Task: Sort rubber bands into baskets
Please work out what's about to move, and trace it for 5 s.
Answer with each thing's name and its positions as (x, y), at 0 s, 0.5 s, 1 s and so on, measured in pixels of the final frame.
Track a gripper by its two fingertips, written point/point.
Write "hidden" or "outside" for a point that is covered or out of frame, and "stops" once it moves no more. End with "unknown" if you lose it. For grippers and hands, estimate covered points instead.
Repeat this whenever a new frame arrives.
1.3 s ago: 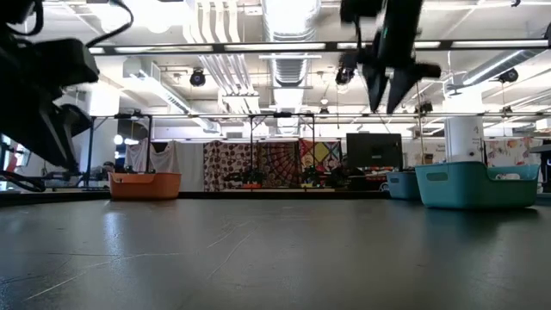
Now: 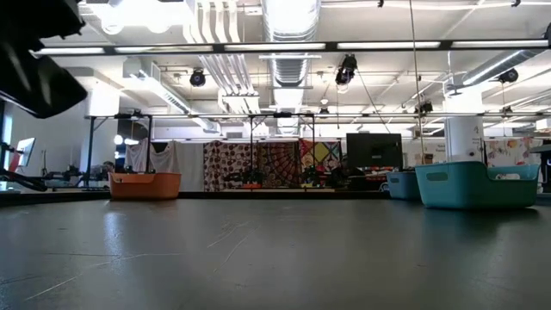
black rubber band: hidden hidden hidden (461, 209) (377, 209) (294, 209) (244, 209) (244, 209) (244, 209) (240, 206) (220, 195)
left gripper: (40, 118)/(47, 116) (42, 123)/(53, 122) (45, 128)/(59, 127) (47, 133)/(65, 133) (70, 126)/(82, 124) (92, 118)/(99, 115) (138, 131)/(142, 127) (202, 173)/(208, 169) (231, 201)/(237, 197) (234, 201)/(240, 198) (214, 183)/(220, 181)
right gripper: outside outside outside (375, 164)/(385, 164) (325, 162)/(338, 165) (274, 159)/(292, 165) (264, 100)/(284, 111) (301, 19)/(319, 34) (321, 31)/(339, 42) (343, 35)/(356, 40) (355, 30)/(360, 31)

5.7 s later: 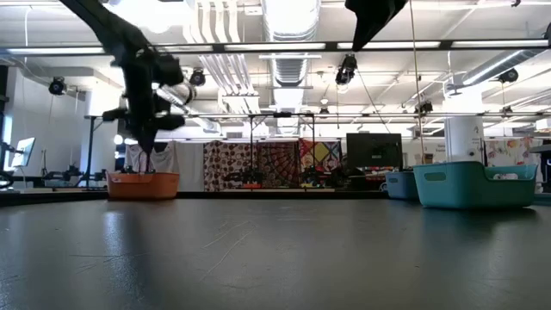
left gripper: (146, 155)/(150, 155) (143, 176)/(147, 176) (119, 168)/(124, 167) (82, 140)/(88, 139) (46, 112)/(52, 110) outside outside outside outside outside (247, 182)/(253, 178)
right gripper: (353, 51)/(356, 52) (355, 61)/(358, 62) (346, 68)/(352, 70) (331, 73)/(340, 75) (316, 78)/(328, 81) (287, 7)/(301, 23) (327, 12)/(335, 18) outside outside outside outside

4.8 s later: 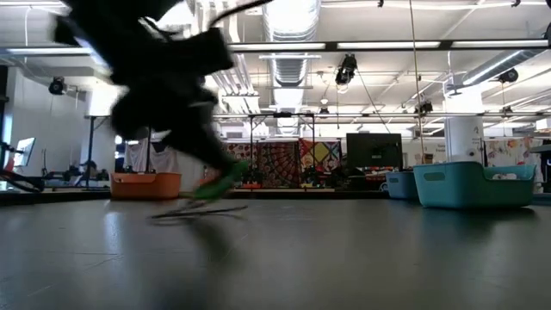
orange rubber band: (205, 183) (257, 193) (216, 201) (202, 203) (202, 203) (202, 203) (202, 203) (203, 204) (204, 205) (209, 197) (222, 175)
green rubber band: (217, 186) (277, 189) (240, 198) (228, 201) (228, 201) (228, 201) (228, 201) (228, 201) (229, 201) (231, 196) (234, 185)
green rubber band: (225, 180) (282, 184) (246, 198) (233, 202) stops
dark purple rubber band: (198, 209) (282, 204) (260, 207) (254, 208) stops
left gripper: (231, 175)/(237, 170) (270, 194)/(276, 190) (200, 198)/(205, 196) (147, 198)/(153, 196) (117, 194)/(123, 192) (95, 189)/(102, 187) (73, 184)/(80, 182) (79, 180)/(85, 177) (91, 176)/(97, 173) (101, 172)/(107, 169) (109, 168)/(116, 164)
right gripper: outside outside (294, 54)/(315, 71) (259, 91)/(276, 103) (228, 133)/(241, 141) (213, 165)/(223, 170) (198, 198)/(204, 199) (200, 204)/(207, 205) (207, 203)/(214, 204) (214, 194)/(220, 195) (218, 171)/(225, 172)

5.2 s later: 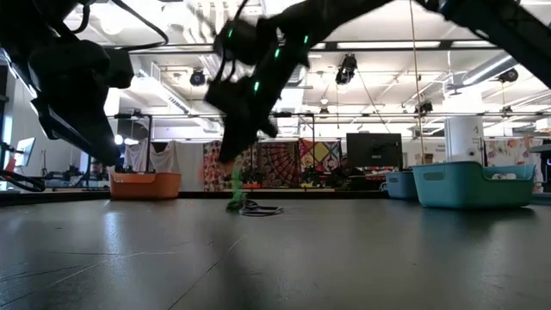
orange rubber band: (227, 167) (313, 84) (441, 115) (507, 185) (533, 214) hidden hidden hidden hidden hidden hidden
green rubber band: (236, 180) (316, 97) (494, 124) hidden hidden hidden hidden hidden hidden hidden (496, 149)
left gripper: (112, 166)/(119, 162) (127, 156)/(134, 150) (147, 141)/(157, 133) (147, 141)/(157, 133) (148, 141)/(158, 133) (155, 135)/(165, 125) (165, 125)/(175, 112) (176, 116)/(185, 100) (179, 113)/(187, 97) (180, 113)/(187, 97) (175, 116)/(182, 99)
right gripper: (220, 162)/(226, 163) (310, 86)/(317, 87) (449, 119)/(455, 119) (522, 177)/(524, 178) (538, 207)/(549, 209) (521, 202)/(543, 203) (507, 186)/(528, 187) (493, 170)/(514, 170) (513, 180)/(526, 180) (540, 196)/(544, 197) (491, 148)/(496, 149)

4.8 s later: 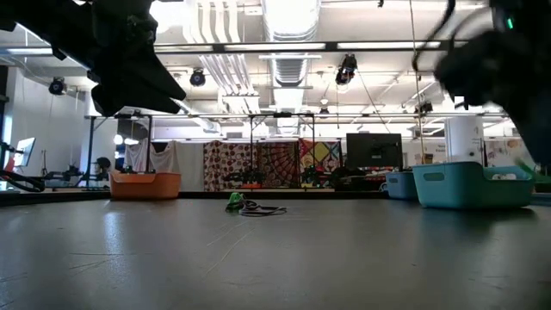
green rubber band: (537, 175) (433, 111) (412, 164) hidden hidden hidden hidden hidden hidden hidden hidden
green rubber band: (235, 202) (235, 202) (235, 202) (235, 202) (235, 202) (235, 202) (235, 202) (234, 202) (231, 203) (235, 187) (305, 128)
left gripper: (180, 113)/(187, 96) (169, 120)/(174, 103) (160, 133)/(166, 122) (161, 132)/(167, 122) (161, 132)/(167, 121) (162, 130)/(169, 119) (164, 128)/(171, 116) (165, 126)/(172, 114) (166, 125)/(173, 113) (166, 125)/(173, 113) (169, 122)/(177, 108)
right gripper: (546, 174)/(549, 175) (408, 110)/(413, 110) (403, 162)/(407, 162) (394, 170)/(402, 171) (366, 138)/(375, 141) (302, 128)/(314, 135) (253, 166)/(270, 172) (232, 198)/(250, 200) (234, 204)/(243, 205) (240, 175)/(246, 175) (312, 115)/(317, 115)

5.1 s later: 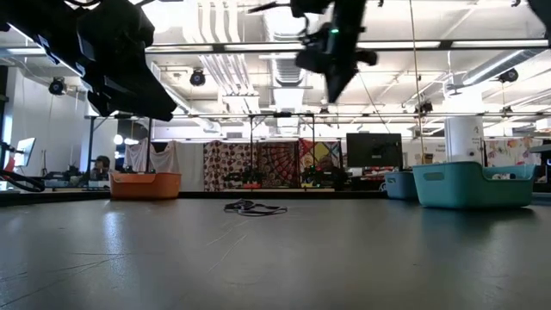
green rubber band: (321, 115) (387, 139) (407, 164) hidden hidden hidden hidden hidden hidden hidden hidden
left gripper: (170, 121)/(177, 107) (170, 121)/(178, 106) (171, 120)/(178, 105) (172, 119)/(179, 105) (172, 119)/(179, 104) (172, 119)/(179, 104) (172, 119)/(179, 104) (174, 117)/(180, 102) (192, 91)/(197, 73) (239, 127)/(247, 109) (242, 158)/(259, 146)
right gripper: (329, 102)/(333, 102) (394, 130)/(398, 130) (412, 159)/(416, 159) (410, 170)/(417, 170) (407, 175)/(418, 176) (399, 162)/(413, 163) (354, 128)/(366, 133) (321, 82)/(331, 94) (300, 30)/(309, 49) outside (384, 23)/(389, 26)

